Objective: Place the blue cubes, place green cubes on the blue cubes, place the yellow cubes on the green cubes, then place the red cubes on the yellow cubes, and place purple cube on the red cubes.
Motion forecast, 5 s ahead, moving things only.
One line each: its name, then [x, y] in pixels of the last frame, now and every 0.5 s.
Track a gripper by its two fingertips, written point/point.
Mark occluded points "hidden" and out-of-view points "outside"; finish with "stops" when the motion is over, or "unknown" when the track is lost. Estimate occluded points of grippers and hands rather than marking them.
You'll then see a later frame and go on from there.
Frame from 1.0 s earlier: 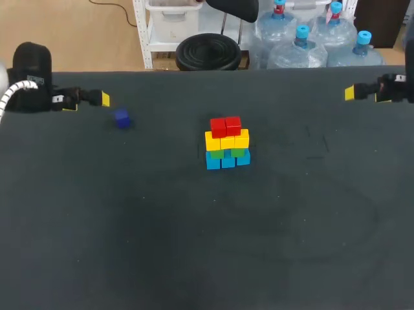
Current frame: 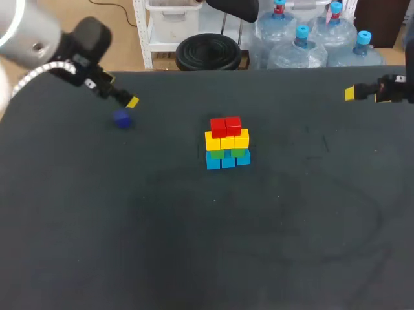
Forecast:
purple cube: [122, 118] [122, 118] [122, 118] [122, 118] [122, 118] [136, 108] [150, 99] [172, 99] [202, 111] [219, 116] [225, 118]
robot's left gripper: [111, 81]/[133, 102] [117, 84]/[135, 105] [112, 110]/[127, 131] [115, 108]/[127, 129] [118, 111]/[127, 125] [122, 114]/[127, 119] [133, 93]/[137, 99] [170, 90]/[174, 97] [204, 102]/[205, 111] [222, 106]/[222, 116] [227, 112]/[226, 121]

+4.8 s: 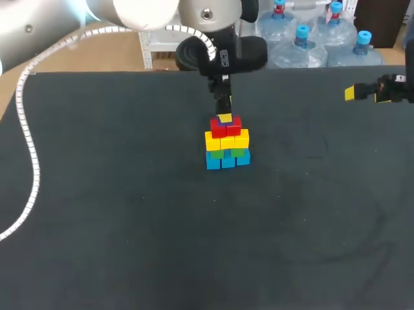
robot's left gripper: [227, 109]/[226, 118] [227, 112]/[227, 121] [228, 113]/[228, 122] [228, 110]/[228, 119] [228, 110]/[227, 119] [227, 110]/[227, 118] [227, 110]/[227, 119] [228, 106]/[227, 124] [232, 90]/[234, 114] [209, 54]/[221, 74] [163, 17]/[182, 30]

